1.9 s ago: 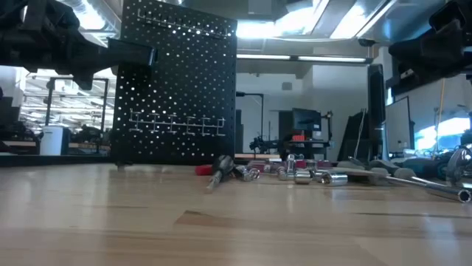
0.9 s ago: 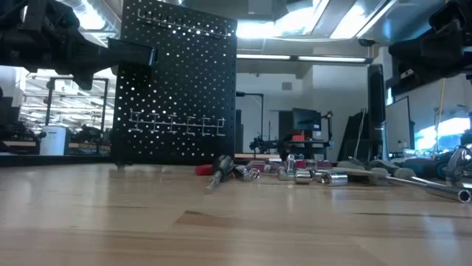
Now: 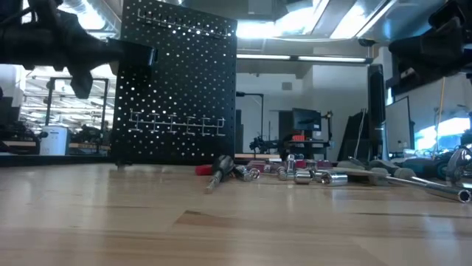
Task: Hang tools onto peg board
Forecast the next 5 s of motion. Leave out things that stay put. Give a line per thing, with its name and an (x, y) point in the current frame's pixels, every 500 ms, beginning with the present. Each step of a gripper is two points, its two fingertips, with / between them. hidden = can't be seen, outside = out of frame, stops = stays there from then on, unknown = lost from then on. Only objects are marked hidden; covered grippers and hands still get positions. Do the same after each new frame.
blue-handled screwdriver: (329, 166) (329, 166) (329, 166) (329, 166) (329, 166) (329, 166) (329, 166) (329, 166) (327, 164) (321, 154) (293, 107)
robot's left gripper: (124, 53)/(124, 53) (125, 55)/(125, 54) (125, 37)/(125, 36) (125, 33)/(125, 33) (126, 39)/(126, 38) (127, 49)/(127, 49) stops
robot's right gripper: (392, 49)/(389, 51) (377, 59)/(375, 61) (369, 45)/(368, 47) (333, 40)/(333, 41) (308, 64)/(310, 68) (309, 122)/(319, 129) (314, 156)/(325, 161) (311, 175)/(323, 177) (314, 176)/(322, 177) (314, 167)/(321, 168) (286, 112)/(291, 116)

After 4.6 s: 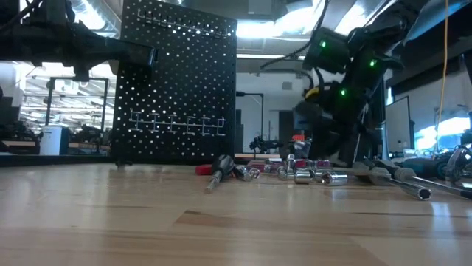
blue-handled screwdriver: (320, 151) (286, 95) (271, 38) (266, 10) (258, 1) (231, 3) (224, 3) (217, 2) (214, 2) (214, 5) (215, 9)
robot's left gripper: (127, 50)/(127, 50) (127, 54)/(127, 48) (128, 35)/(124, 20) outside outside outside outside outside outside outside outside
robot's right gripper: (311, 159)/(318, 160) (275, 96)/(279, 101) (254, 20)/(255, 27) (255, 4)/(255, 12) outside outside outside outside outside/(214, 13) (207, 4)/(209, 11) (209, 14)/(210, 16)

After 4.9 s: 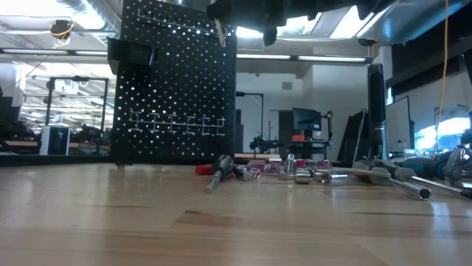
blue-handled screwdriver: (215, 9) (216, 7) (222, 5) (222, 13) (221, 21) (221, 20) (221, 24) (222, 28) stops
robot's left gripper: outside outside (151, 5)/outside (146, 44)/(142, 27) stops
robot's right gripper: (209, 14)/(210, 16) (211, 14)/(212, 15) (222, 12)/(223, 13) (218, 27)/(218, 27) (220, 43)/(221, 43) (221, 42)/(221, 42) (218, 51)/(219, 51) (221, 53)/(222, 53) (218, 58)/(224, 61) (222, 43)/(231, 45) (243, 28)/(252, 32)

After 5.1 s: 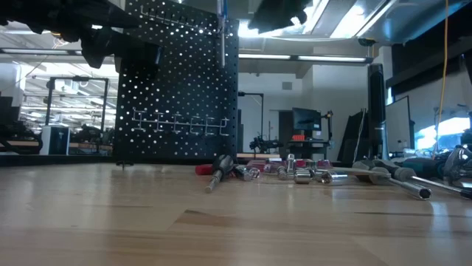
red and clear handled screwdriver: (335, 168) (335, 168) (335, 168) (336, 168) (338, 168) (337, 167) (332, 165) (328, 164) (328, 164) (327, 150) (310, 108)
gray-handled nut driver: (388, 180) (388, 180) (388, 180) (388, 180) (391, 179) (396, 179) (400, 179) (404, 179) stops
gray-handled nut driver: (415, 178) (415, 178) (415, 178) (418, 178) (424, 179) (428, 180) stops
black-handled bit driver: (220, 171) (220, 171) (220, 171) (220, 171) (220, 171) (216, 172) (208, 172) (202, 172) stops
solid red handled tool: (218, 171) (218, 171) (218, 171) (218, 171) (218, 171) (215, 170) (208, 170) (202, 169) stops
robot's right gripper: (249, 30)/(258, 35) (296, 73)/(302, 77) (326, 124)/(336, 131) (332, 160)/(343, 164) (341, 180)/(349, 180) (345, 181)/(348, 181) (351, 174)/(353, 174) (354, 173)/(357, 172) (365, 174)/(367, 173) (357, 168)/(358, 168) (312, 97)/(313, 97)

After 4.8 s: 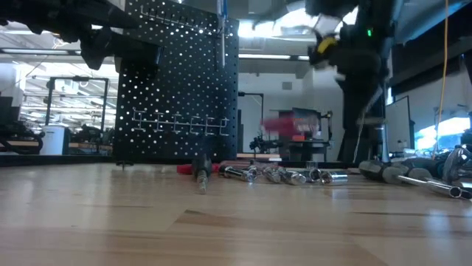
red and clear handled screwdriver: (323, 123) (284, 77) (244, 31) (220, 5) (218, 8) stops
robot's right gripper: (345, 127)/(345, 127) (259, 64)/(259, 65) (227, 8)/(228, 9) (217, 19)/(217, 20) (206, 30)/(207, 31) (211, 38)/(212, 38) (211, 37)/(212, 38) stops

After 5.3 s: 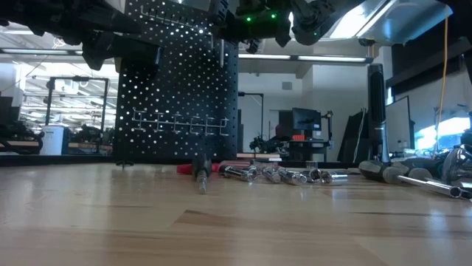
red and clear handled screwdriver: (215, 9) (212, 14) (211, 21) (210, 25) stops
robot's left gripper: (145, 49)/(141, 31) (145, 48)/(141, 31) (145, 49)/(141, 31) (145, 49)/(141, 31) (145, 49)/(141, 31) (145, 49)/(141, 31) (143, 54)/(140, 36) (142, 56)/(139, 39) (141, 59)/(138, 43) stops
robot's right gripper: (209, 30)/(211, 31) (207, 35)/(208, 35) (208, 47)/(210, 48) (206, 52)/(212, 55) (208, 42)/(218, 45) (226, 15)/(234, 19) (240, 36)/(245, 39) (254, 72)/(256, 76) (279, 95)/(279, 97) (334, 142)/(330, 141) (336, 174)/(332, 173)

